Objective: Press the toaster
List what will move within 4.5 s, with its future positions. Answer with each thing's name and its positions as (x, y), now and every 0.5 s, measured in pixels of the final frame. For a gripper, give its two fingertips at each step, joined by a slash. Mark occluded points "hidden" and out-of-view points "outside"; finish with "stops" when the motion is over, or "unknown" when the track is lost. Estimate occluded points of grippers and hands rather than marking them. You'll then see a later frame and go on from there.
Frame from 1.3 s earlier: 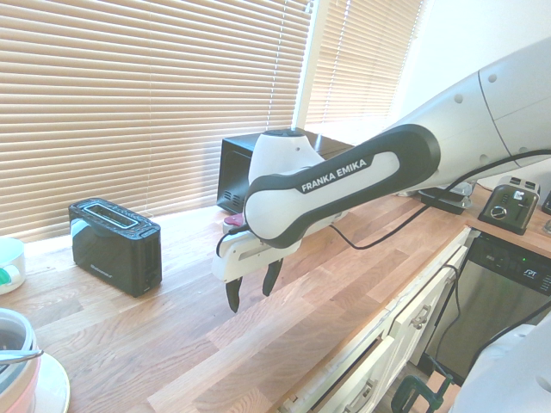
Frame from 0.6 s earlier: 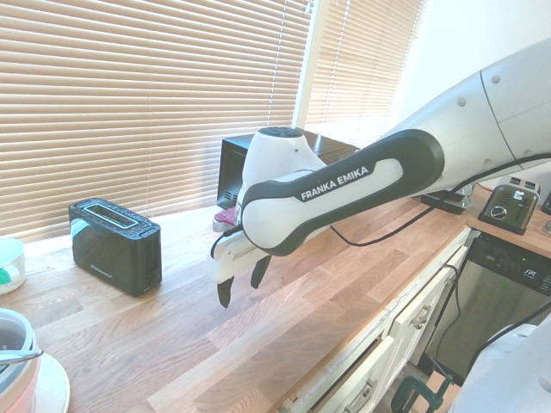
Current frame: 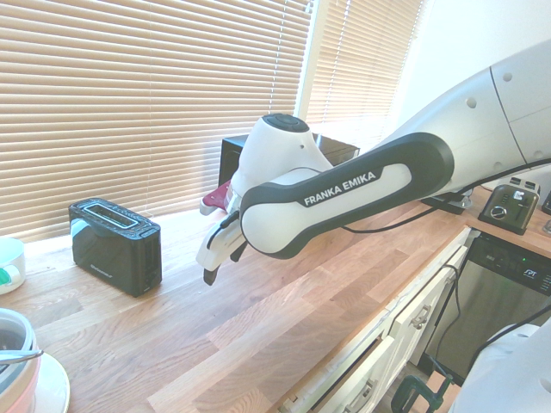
robot gripper: (210, 285)/(235, 262) (191, 260)/(216, 235) (167, 243)/(192, 217) (149, 256)/(176, 231) (143, 251)/(170, 228) (145, 244)/(166, 227) (149, 237)/(159, 229) (151, 235)/(155, 233) (153, 243)/(156, 241) (154, 252)/(158, 249)

